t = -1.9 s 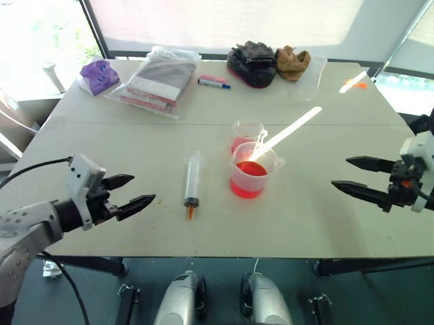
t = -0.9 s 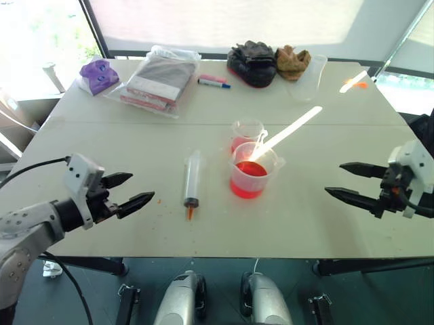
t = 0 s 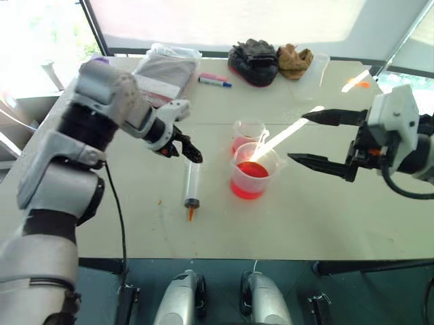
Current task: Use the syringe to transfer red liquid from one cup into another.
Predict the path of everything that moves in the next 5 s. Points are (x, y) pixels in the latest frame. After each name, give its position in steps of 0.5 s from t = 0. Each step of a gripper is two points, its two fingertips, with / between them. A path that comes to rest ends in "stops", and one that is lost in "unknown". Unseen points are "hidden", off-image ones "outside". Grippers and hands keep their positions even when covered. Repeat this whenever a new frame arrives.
clear syringe with orange tip: (193, 181) (196, 181) (199, 169) (209, 138) (278, 53) (279, 111) (278, 124) (273, 137) (268, 141) (265, 142) (265, 141)
left gripper: (189, 141)/(201, 162) (190, 165)/(212, 178) (196, 160)/(218, 168) (210, 127)/(225, 135) (270, 43)/(295, 52) (274, 102)/(292, 118) (274, 114)/(291, 131) (271, 127)/(285, 145) (266, 133)/(280, 150) (262, 134)/(276, 151) (261, 136)/(274, 152)
right gripper: (302, 116)/(287, 154) (298, 119)/(281, 156) (301, 119)/(282, 153) (315, 110)/(292, 143) (392, 31)/(351, 59) (366, 35)/(328, 69) (328, 58)/(299, 92) (305, 79)/(284, 109) (287, 96)/(278, 110) (276, 102)/(273, 107) (278, 96)/(274, 102)

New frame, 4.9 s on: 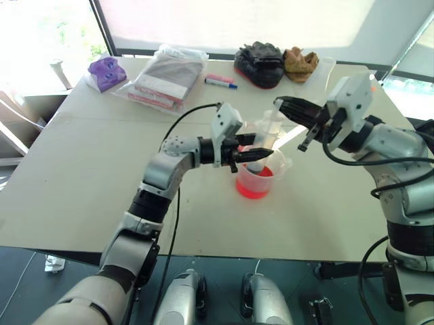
clear syringe with orange tip: (264, 141) (266, 140) (263, 123) (264, 62) (267, 59) (270, 89) (269, 88) (268, 87) (264, 97) (261, 99) (259, 95)
left gripper: (260, 135)/(274, 152) (261, 137)/(275, 153) (258, 123)/(272, 138) (257, 58)/(277, 69) (259, 56)/(279, 66) (263, 89)/(279, 100) (262, 88)/(277, 100) (261, 87)/(276, 99) (257, 96)/(272, 108) (255, 97)/(270, 110) (253, 93)/(268, 105)
right gripper: (277, 97)/(274, 103) (281, 91)/(276, 100) (310, 99)/(290, 121) (345, 67)/(320, 88) (336, 35)/(310, 57) (301, 12)/(277, 38) (303, 17)/(278, 42) (304, 22)/(279, 47) (283, 42)/(273, 56) (272, 51)/(269, 57) (269, 49)/(267, 55)

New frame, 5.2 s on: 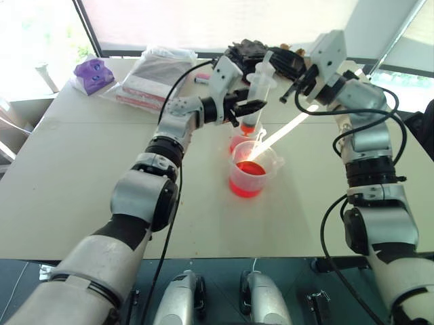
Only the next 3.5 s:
clear syringe with orange tip: (258, 93) (257, 95) (255, 97) (255, 74) (234, 55) (198, 86) (189, 131) (180, 177)
left gripper: (252, 90)/(267, 102) (252, 88)/(267, 100) (250, 88)/(265, 100) (249, 67)/(266, 78) (228, 48)/(246, 56) (195, 68)/(208, 74) (189, 103)/(199, 108) (182, 138)/(189, 142)
right gripper: (269, 47)/(266, 54) (266, 52)/(263, 59) (263, 54)/(261, 61) (290, 42)/(266, 67) (335, 37)/(303, 64) (319, 69)/(294, 100) (294, 107)/(276, 138) (269, 145)/(257, 177)

